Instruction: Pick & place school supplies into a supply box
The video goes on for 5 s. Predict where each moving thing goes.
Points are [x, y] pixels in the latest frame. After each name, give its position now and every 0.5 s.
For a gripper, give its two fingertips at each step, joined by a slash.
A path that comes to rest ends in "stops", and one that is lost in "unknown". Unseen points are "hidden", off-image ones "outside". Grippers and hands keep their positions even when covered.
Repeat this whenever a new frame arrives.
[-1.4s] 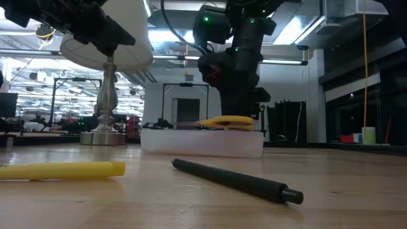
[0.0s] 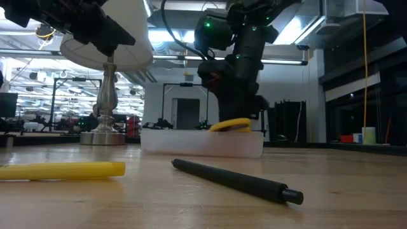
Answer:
yellow-handled scissors: [218, 129] [217, 135] [217, 142] [216, 148] stops
robot's left gripper: [134, 41]/[134, 41] [134, 41]/[134, 41] [134, 41]/[134, 41] [134, 42]/[134, 41] [134, 41]/[134, 41] [134, 46]/[134, 46] [111, 55]/[111, 55] [59, 52]/[59, 52] [37, 88]/[29, 79] [33, 145]/[15, 143] [27, 174]/[1, 182]
robot's right gripper: [224, 131]/[231, 134] [223, 131]/[229, 134] [221, 130]/[232, 135] [220, 97]/[227, 102] [218, 83]/[218, 83] [226, 77]/[226, 78] [219, 71]/[220, 72] [232, 69]/[231, 70] [254, 48]/[253, 50] [281, 55]/[279, 57] [284, 52]/[282, 54]

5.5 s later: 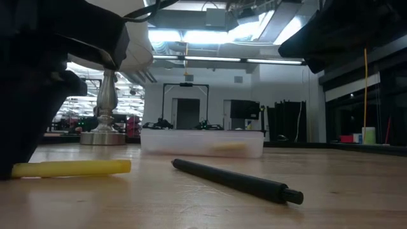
yellow pen: [33, 170] [37, 138] [66, 88] [124, 46] [163, 53] [175, 72] [186, 94] [191, 114] [190, 129] [192, 140] [194, 149]
robot's left gripper: [7, 178]/[1, 180] outside [55, 81]/[51, 80] [119, 56]/[117, 55] [160, 61]/[159, 60] [170, 75]/[169, 74] [180, 99]/[180, 99] [187, 122]/[187, 123] [182, 126]/[181, 127] [183, 126]/[179, 127] [174, 87]/[171, 87]
robot's right gripper: [284, 52]/[282, 54] [284, 52]/[282, 55] [283, 54]/[281, 56] [281, 68]/[279, 70] [260, 66]/[259, 67] [247, 48]/[247, 49] [233, 59]/[233, 59] [231, 65]/[232, 66] stops

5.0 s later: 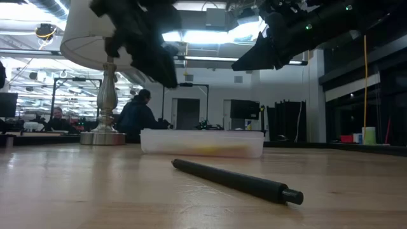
robot's left gripper: [174, 87]/[171, 87] [154, 47]/[154, 47] [150, 43]/[150, 43] [154, 33]/[154, 33] stops
robot's right gripper: [232, 68]/[233, 68] [232, 67]/[232, 68] [282, 76]/[282, 77] [370, 51]/[370, 52] outside outside outside outside outside outside outside

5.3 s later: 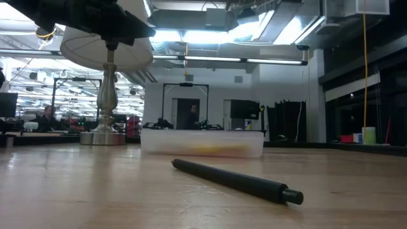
black pen: hidden hidden [404, 163] [394, 108] [350, 41] [290, 36] [252, 56] [235, 79] [226, 101] [217, 123] [213, 127]
robot's right gripper: outside outside outside outside [366, 49]/[364, 51] [288, 40]/[286, 42] [253, 48]/[252, 49] [221, 79]/[221, 79] [210, 112]/[210, 112] [216, 130]/[217, 130] [213, 128]/[213, 128]

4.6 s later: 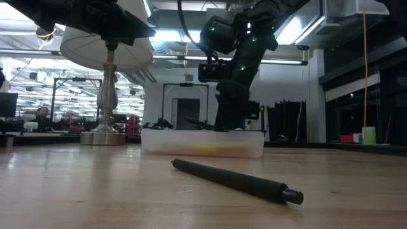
black pen: [215, 128] [213, 127] [209, 138] [206, 149] stops
robot's left gripper: [154, 33]/[154, 33] [154, 33]/[154, 33] [154, 33]/[154, 33] [147, 40]/[146, 40] [136, 30]/[136, 30] stops
robot's right gripper: [216, 130]/[217, 130] [213, 128]/[214, 128] [214, 124]/[216, 124] [218, 98]/[220, 101] [217, 65]/[220, 76] [209, 62]/[214, 75] [195, 115]/[202, 120] [199, 132]/[206, 135] [204, 146]/[219, 150] [200, 166]/[215, 168] [218, 190]/[228, 186]

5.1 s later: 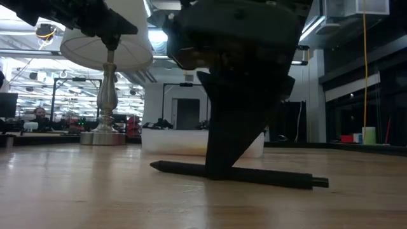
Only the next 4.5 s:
black pen: [240, 174] [233, 169] [231, 167] [230, 165] [209, 121] [189, 78] [199, 70] [215, 71] [219, 94] [218, 112]
robot's right gripper: [222, 191]/[228, 184] [237, 190]/[235, 180] [236, 190]/[233, 182] [236, 185]/[235, 184] [211, 126]/[210, 126] [186, 88]/[186, 89] [197, 65]/[196, 67] [213, 68]/[213, 69] [217, 93]/[218, 93] [216, 116]/[216, 116]

